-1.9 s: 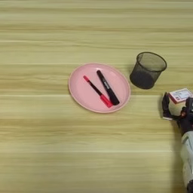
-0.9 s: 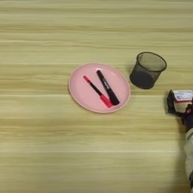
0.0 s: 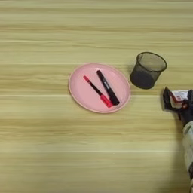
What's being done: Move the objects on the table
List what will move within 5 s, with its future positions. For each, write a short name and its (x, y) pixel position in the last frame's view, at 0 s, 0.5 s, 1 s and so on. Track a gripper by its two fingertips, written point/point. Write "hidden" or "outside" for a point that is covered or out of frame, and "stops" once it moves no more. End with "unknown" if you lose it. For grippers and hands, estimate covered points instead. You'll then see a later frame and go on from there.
small red and white box: (182, 97) (184, 96) (184, 97) (183, 97) (181, 96) (170, 95) (160, 96) (150, 97) (141, 98) (138, 97) (140, 98)
black robot gripper: (166, 87)/(191, 86) (169, 88)/(191, 86) (169, 90)/(191, 88) (169, 92)/(191, 89) (168, 92)/(191, 90) (157, 93)/(181, 91) (147, 94)/(170, 92) (138, 96)/(161, 92) (129, 98)/(151, 92) (126, 98)/(151, 91) (127, 97)/(154, 91)

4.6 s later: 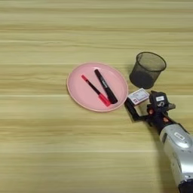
small red and white box: (138, 97) (141, 98) (148, 98) stops
black robot gripper: (126, 98)/(151, 91) (128, 96)/(154, 92) (135, 97)/(162, 93) (134, 97)/(161, 93) (138, 91)/(166, 89) (136, 85)/(164, 83) (136, 82)/(164, 81) (135, 77)/(163, 75) (134, 72)/(161, 70) (133, 68)/(159, 67) (131, 65)/(157, 64)

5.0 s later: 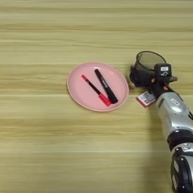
black mesh pen holder: (148, 70) (154, 67) (161, 65) (167, 67) (173, 74) (179, 82) (178, 84) (178, 84) (177, 84) (175, 84) (174, 83)
black robot gripper: (131, 65)/(157, 64) (138, 63)/(164, 62) (145, 61)/(171, 60) (151, 62)/(177, 62) (157, 69)/(184, 70) (163, 76)/(190, 78) (158, 85)/(188, 84) (158, 86)/(188, 86) (158, 88)/(188, 89) (150, 98)/(179, 98) (140, 110)/(168, 109)

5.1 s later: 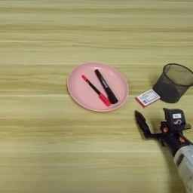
small red and white box: (148, 98) (146, 97) (141, 92) (136, 90) stops
pink plate: (98, 87) (98, 87) (97, 86) (91, 83) (90, 82) stops
red-capped pen: (96, 91) (96, 91) (95, 90) (91, 87) (89, 86) stops
black marker: (106, 87) (106, 87) (105, 86) (99, 82) (98, 81) stops
black robot gripper: (135, 111)/(164, 108) (125, 107)/(151, 101) (123, 101)/(148, 93) (119, 94)/(143, 87) (118, 92)/(141, 84) (118, 90)/(143, 84) (120, 89)/(143, 85) (124, 89)/(140, 85) (127, 89)/(139, 86) (128, 90)/(139, 86) (128, 89)/(140, 86)

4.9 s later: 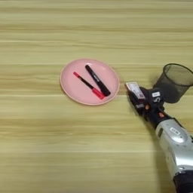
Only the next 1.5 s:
small red and white box: (135, 91) (136, 85) (126, 74) (120, 67)
black robot gripper: (128, 90)/(140, 87) (130, 84)/(141, 80) (120, 74)/(131, 69) (114, 67)/(125, 62)

